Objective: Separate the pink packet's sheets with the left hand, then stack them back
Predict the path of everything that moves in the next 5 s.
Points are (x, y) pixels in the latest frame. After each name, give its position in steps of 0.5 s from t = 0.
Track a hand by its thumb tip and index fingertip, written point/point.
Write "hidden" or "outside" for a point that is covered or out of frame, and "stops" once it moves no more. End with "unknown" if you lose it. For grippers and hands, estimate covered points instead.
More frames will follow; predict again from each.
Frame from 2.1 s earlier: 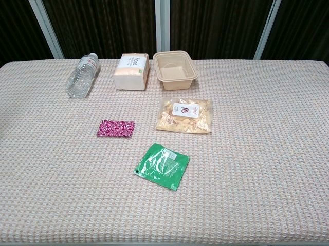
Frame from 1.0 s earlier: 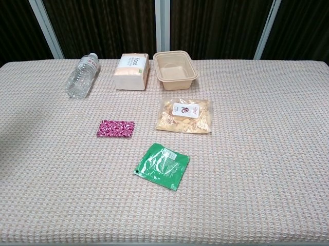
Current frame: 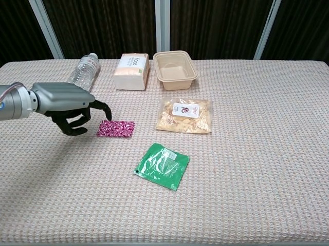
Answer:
pink patterned sheet: (116, 129) (116, 129) (116, 134) (115, 157) (115, 162) stops
pink patterned sheet: (116, 129) (116, 129) (116, 132) (115, 139) (115, 139) (112, 139) (97, 139) (91, 139) (88, 140) (77, 141) (76, 141)
left robot hand: (86, 130)/(110, 119) (91, 132)/(113, 122) (90, 141)/(114, 130) (86, 160)/(114, 150) (92, 146)/(119, 135) (97, 147)/(122, 137) (77, 148)/(103, 138) (56, 147)/(83, 137) (75, 148)/(102, 137) (69, 150)/(95, 138) (87, 139)/(109, 118)

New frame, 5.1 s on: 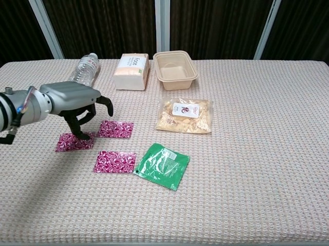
pink patterned sheet: (115, 129) (115, 129) (116, 129) (115, 128) (109, 130) (103, 143) (111, 156) (114, 159) (115, 161) stops
left robot hand: (89, 137)/(111, 115) (103, 139)/(118, 119) (107, 139)/(119, 120) (106, 138)/(118, 119) (97, 140)/(110, 119) (90, 154)/(103, 132) (98, 167)/(111, 145) (103, 170)/(115, 147) (105, 174)/(119, 150) (94, 152)/(109, 126) (68, 150)/(83, 126)

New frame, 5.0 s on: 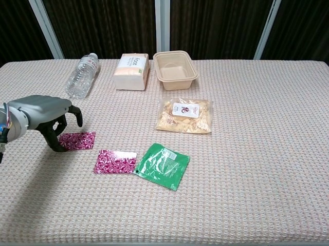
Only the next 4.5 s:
pink patterned sheet: (76, 141) (76, 141) (78, 140) (92, 140) (108, 153) (113, 157) (114, 159) (116, 162) stops
left robot hand: (66, 150)/(81, 126) (67, 153)/(79, 131) (68, 150)/(78, 131) (81, 151)/(91, 130) (96, 163)/(107, 142) (101, 168)/(113, 146) (103, 171)/(115, 148) (104, 174)/(118, 149) (91, 145)/(106, 114) outside

